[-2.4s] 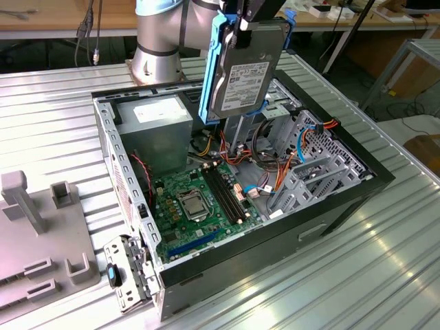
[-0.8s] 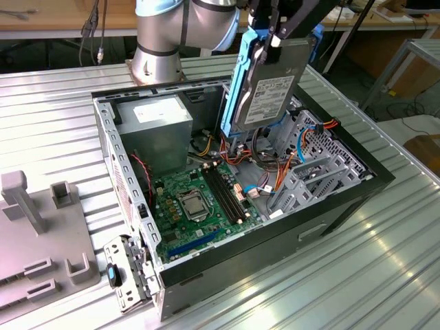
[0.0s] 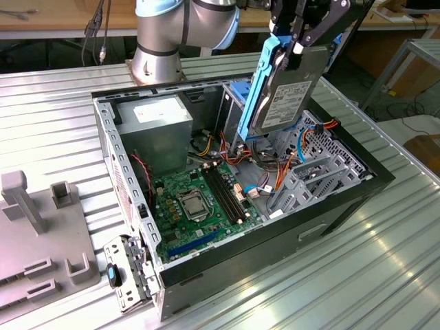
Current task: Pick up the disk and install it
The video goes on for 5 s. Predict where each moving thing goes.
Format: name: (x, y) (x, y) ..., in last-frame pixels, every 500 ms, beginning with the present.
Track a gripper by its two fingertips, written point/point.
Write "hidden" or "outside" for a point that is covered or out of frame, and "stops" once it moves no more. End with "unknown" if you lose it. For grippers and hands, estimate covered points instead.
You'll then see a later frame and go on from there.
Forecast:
hard disk in blue caddy: (287, 88) (293, 92) (300, 95) (306, 99) (313, 102) (319, 104) (324, 107) (330, 109) (336, 111) (337, 115) (338, 119)
gripper: (278, 54)/(291, 65) (287, 61)/(300, 74) (294, 67)/(307, 80) (303, 68)/(316, 80) (311, 69)/(325, 81) (318, 73)/(332, 85) (329, 73)/(343, 85) (337, 74)/(351, 86) (340, 77)/(354, 89) (340, 79)/(353, 91) (344, 88)/(357, 100)

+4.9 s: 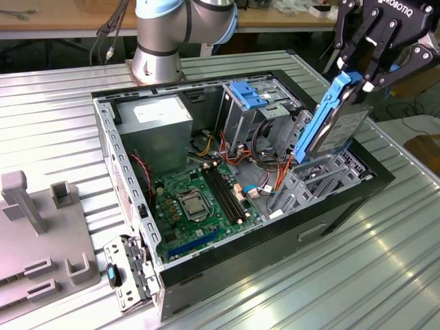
hard disk in blue caddy: (338, 118) (339, 122) (339, 126) (340, 130) (339, 133) stops
gripper: (343, 87)/(356, 99) (345, 92)/(358, 104) (344, 97)/(357, 109) (345, 101)/(358, 113) (344, 103)/(357, 115) (343, 105)/(355, 118) (342, 107)/(354, 120) (343, 105)/(356, 118) stops

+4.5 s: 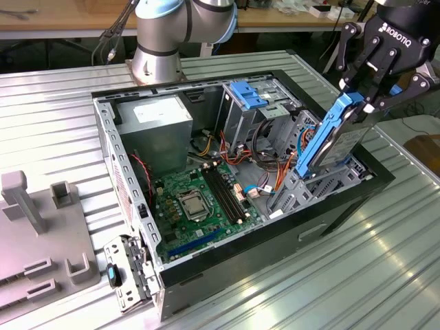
hard disk in blue caddy: (340, 135) (340, 136) (339, 137) (339, 138) (338, 138) (338, 140) (337, 141) (336, 143) (334, 144) (333, 146) (332, 147)
gripper: (344, 105)/(357, 117) (344, 105)/(357, 118) (344, 107)/(357, 119) (344, 107)/(357, 120) (343, 109)/(356, 122) (342, 110)/(355, 123) (341, 112)/(354, 124) (340, 114)/(353, 126) (339, 116)/(351, 128) (337, 118)/(350, 130) (336, 120)/(348, 132)

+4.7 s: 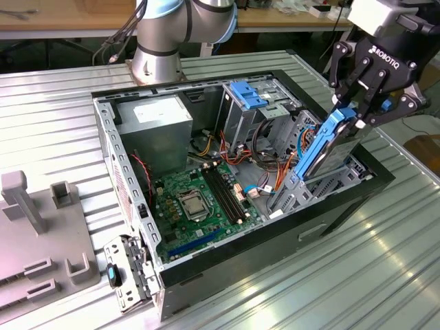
hard disk in blue caddy: (333, 146) (332, 148) (330, 150) (329, 151) (328, 153) (327, 155) (326, 157) (324, 158) (324, 160) (322, 161) (321, 163)
gripper: (337, 118)/(349, 131) (335, 120)/(348, 133) (334, 123)/(346, 135) (333, 125)/(345, 137) (331, 127)/(343, 139) (330, 129)/(342, 141) (329, 131)/(340, 143) (328, 133)/(339, 145) (327, 134)/(338, 147) (326, 136)/(337, 148) (325, 138)/(336, 150)

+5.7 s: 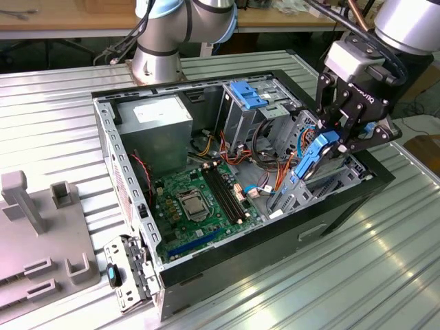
hard disk in blue caddy: (319, 165) (318, 166) (317, 168) (316, 169) (315, 171) (314, 172) (313, 173) (312, 174) (311, 176) stops
gripper: (323, 141)/(334, 153) (321, 143)/(332, 155) (320, 145)/(331, 157) (319, 146)/(330, 158) (319, 148)/(329, 160) (317, 150)/(328, 162) (316, 151)/(327, 163) (316, 153)/(326, 164) stops

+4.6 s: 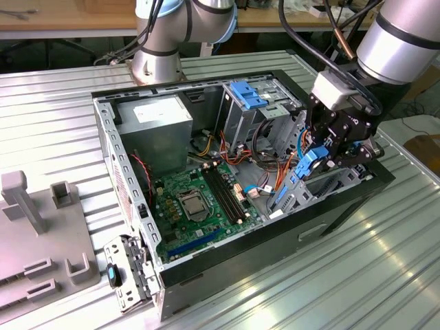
hard disk in blue caddy: (310, 177) (309, 179) (307, 182) (305, 186) stops
gripper: (314, 155)/(324, 167) (314, 155)/(324, 167) (313, 154)/(326, 169) (315, 156)/(325, 166) (329, 158)/(329, 158) (336, 156)/(336, 157) (336, 156)/(336, 157) (336, 156)/(336, 157) (337, 156)/(337, 156) (339, 153)/(339, 153) (343, 151)/(343, 151)

